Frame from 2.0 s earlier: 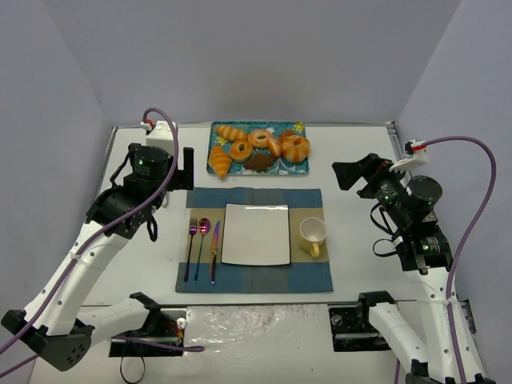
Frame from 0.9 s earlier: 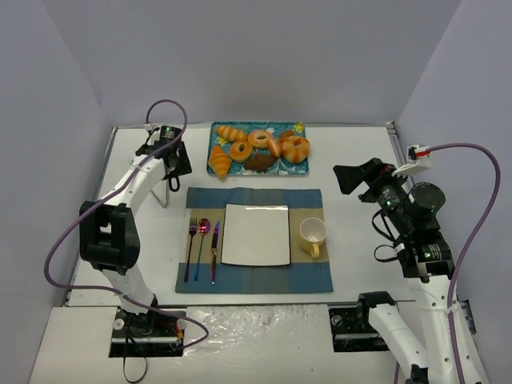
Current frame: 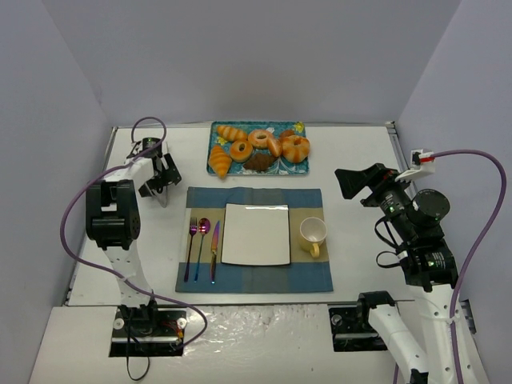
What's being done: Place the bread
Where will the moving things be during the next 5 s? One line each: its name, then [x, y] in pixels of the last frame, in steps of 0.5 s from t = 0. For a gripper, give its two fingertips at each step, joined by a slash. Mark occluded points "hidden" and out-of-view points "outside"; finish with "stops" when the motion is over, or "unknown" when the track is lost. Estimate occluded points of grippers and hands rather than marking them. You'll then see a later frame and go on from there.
metal tongs: [155, 172] [155, 172] [155, 172] [156, 172] [159, 172] [159, 168] [161, 159] [165, 153] [186, 155] [212, 157] [234, 157]
left gripper: [142, 167]/[169, 158] [142, 167]/[169, 158] [142, 167]/[168, 159] [143, 166]/[167, 160] [148, 164]/[164, 160] [149, 161]/[165, 158] [150, 149]/[167, 151] [155, 141]/[172, 147] [177, 143]/[193, 151] [206, 145]/[220, 155] [229, 145]/[242, 156]

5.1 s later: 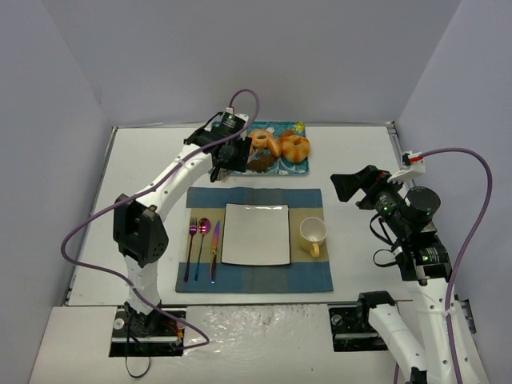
metal tongs: [238, 157] [251, 157] [254, 158] [254, 159] [254, 163] [253, 167] [253, 169] [253, 167] [252, 163] [250, 172] [247, 200]
dark brown croissant: [260, 162] [260, 162] [260, 162] [260, 162] [260, 162] hidden hidden hidden hidden hidden [265, 188]
small oval bun: [274, 146] [274, 146] [274, 146] [274, 146] [274, 146] [275, 148] [275, 148] [275, 148] [274, 150] [272, 153] [269, 155]
left gripper: [234, 146]/[246, 156] [247, 147]/[259, 159] [251, 148]/[264, 160] [250, 149]/[265, 162] [250, 154]/[265, 167] [250, 158]/[263, 170] [251, 161]/[262, 170] [251, 159]/[261, 168] [250, 155]/[261, 165] [249, 163]/[260, 174] [247, 191]/[258, 204]

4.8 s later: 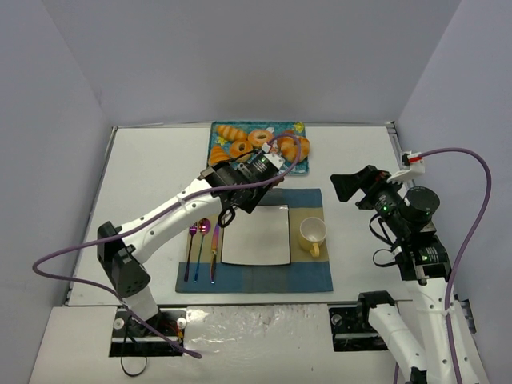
metal tongs: [249, 192] [245, 216] [250, 224] [254, 230] [255, 232] [255, 232] [253, 229] [250, 222] [248, 203] [256, 172] [259, 152]
dark brown croissant: [266, 180] [264, 205] [268, 215] [271, 222] [272, 225] stops
left gripper: [248, 183]/[259, 196] [244, 207]/[255, 221] [249, 215]/[259, 228] [253, 220]/[263, 234] [254, 222]/[264, 235] [253, 222]/[265, 238] [249, 217]/[264, 236] [247, 211]/[261, 229] [241, 191]/[259, 206] [249, 160]/[267, 174] [253, 142]/[270, 152]

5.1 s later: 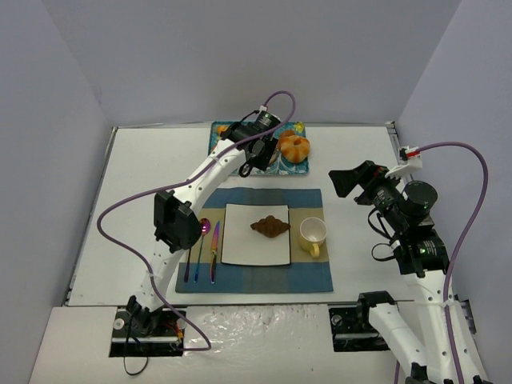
metal tongs: [259, 150] [258, 155] [258, 162] [257, 163] [255, 161] [252, 157] [235, 186] [221, 219] [219, 234] [220, 241] [221, 242]
small oval bun: [269, 156] [269, 156] hidden hidden hidden hidden hidden [238, 206] [236, 217] [237, 226] hidden
left gripper: [253, 141]/[270, 151] [252, 146]/[268, 156] [252, 153]/[268, 163] [254, 156]/[265, 164] [253, 154]/[264, 162] [249, 148]/[261, 156] [232, 177]/[245, 187] [218, 210]/[231, 221] [216, 225]/[229, 237] [218, 232]/[231, 244] [218, 232]/[233, 245]

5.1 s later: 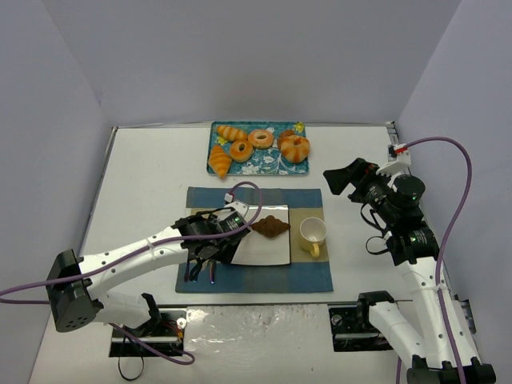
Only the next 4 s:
metal tongs: [222, 242] [220, 230] [215, 205] [181, 161] [152, 157] [154, 166] [154, 173] stops
left gripper: [218, 232]/[234, 246] [215, 218]/[233, 232] [207, 193]/[226, 205] [172, 150]/[192, 155] [144, 151]/[161, 152] [146, 159]/[162, 159] [144, 165]/[168, 164] [142, 165]/[169, 163] [140, 158]/[169, 156]

